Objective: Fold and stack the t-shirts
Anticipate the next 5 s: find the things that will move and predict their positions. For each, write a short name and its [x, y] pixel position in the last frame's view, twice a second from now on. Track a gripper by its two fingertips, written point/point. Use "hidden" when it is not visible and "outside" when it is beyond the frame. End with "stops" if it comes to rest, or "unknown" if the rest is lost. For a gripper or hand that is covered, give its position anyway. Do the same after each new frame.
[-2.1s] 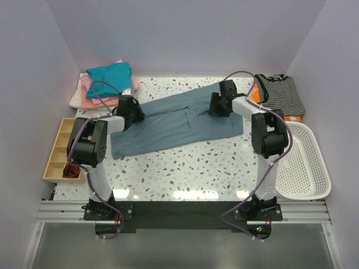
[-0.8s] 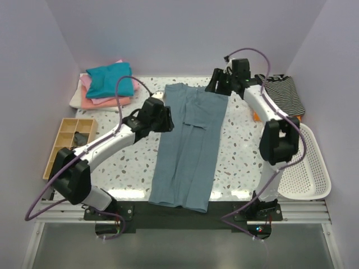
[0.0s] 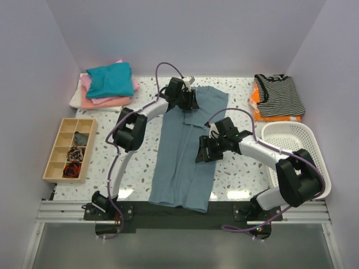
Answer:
grey-blue t-shirt: [189, 145] [189, 141] [188, 139] [188, 139] [188, 139] [188, 139] [188, 139] [187, 134] [186, 127] [185, 121] [185, 118]
robot's left gripper: [194, 106]/[199, 107] [184, 100]/[189, 100] [179, 97]/[184, 97] [167, 108]/[173, 108] [153, 169]/[158, 168] [155, 191]/[161, 189] [163, 192]/[169, 190] [168, 195]/[168, 195] [168, 183]/[168, 183] [159, 152]/[159, 152] [161, 134]/[161, 134]
robot's right gripper: [196, 161]/[204, 161] [199, 166]/[209, 166] [202, 156]/[213, 155] [213, 145]/[226, 146] [220, 164]/[232, 167] [220, 182]/[232, 185] [218, 188]/[227, 191] [220, 188]/[220, 188] [217, 174]/[217, 174] [210, 141]/[210, 141] [206, 129]/[206, 129]

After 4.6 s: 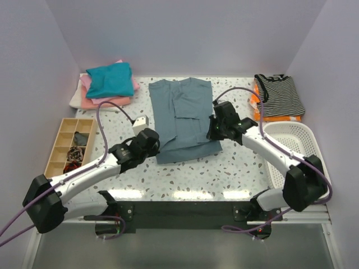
robot's left gripper: [156, 146]/[156, 146] [161, 132]/[161, 132] [152, 127]/[161, 125] [164, 125]/[171, 124] [169, 137]/[175, 136] [169, 132]/[175, 131] [167, 121]/[174, 121] [154, 119]/[163, 118] [151, 152]/[160, 151] [158, 154]/[166, 152] [164, 154]/[165, 154]
robot's right gripper: [208, 136]/[208, 136] [207, 127]/[207, 127] [206, 116]/[216, 117] [202, 119]/[211, 120] [201, 127]/[210, 128] [198, 129]/[207, 130] [196, 113]/[205, 114] [210, 109]/[221, 109] [213, 140]/[224, 141] [214, 142]/[224, 144] [210, 145]/[214, 146]

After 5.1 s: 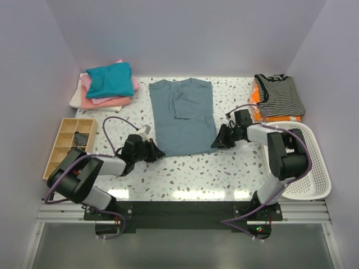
grey-blue t-shirt: [185, 117] [187, 127] [188, 138] [188, 129] [188, 121] [188, 117] [188, 117] [190, 115] stops
robot's left gripper: [164, 155]/[165, 155] [162, 161]/[162, 161] [161, 170]/[161, 170] [163, 134]/[163, 134] [162, 104]/[162, 104] [154, 99]/[162, 98] [164, 87]/[170, 87] [168, 104]/[174, 102] [159, 101]/[167, 100] [154, 113]/[163, 112] [162, 116]/[169, 115]
robot's right gripper: [212, 147]/[213, 147] [216, 157]/[216, 157] [216, 164]/[216, 164] [214, 127]/[214, 127] [210, 103]/[210, 103] [209, 87]/[218, 90] [197, 86]/[205, 89] [197, 97]/[206, 100] [211, 96]/[221, 98] [222, 105]/[233, 108] [220, 116]/[230, 119]

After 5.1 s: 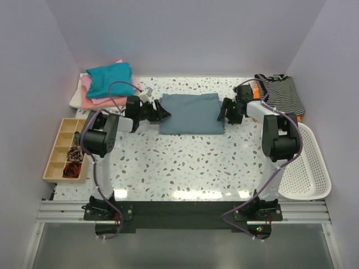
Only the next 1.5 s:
grey-blue t-shirt: [192, 114] [193, 113] [174, 95] [144, 68]
robot's left gripper: [164, 116]/[171, 115] [175, 117]/[175, 117] [168, 83]/[168, 83] [99, 57]/[99, 57]
robot's right gripper: [218, 118]/[228, 121] [210, 111]/[218, 115] [212, 116]/[220, 120] [209, 117]/[218, 121]

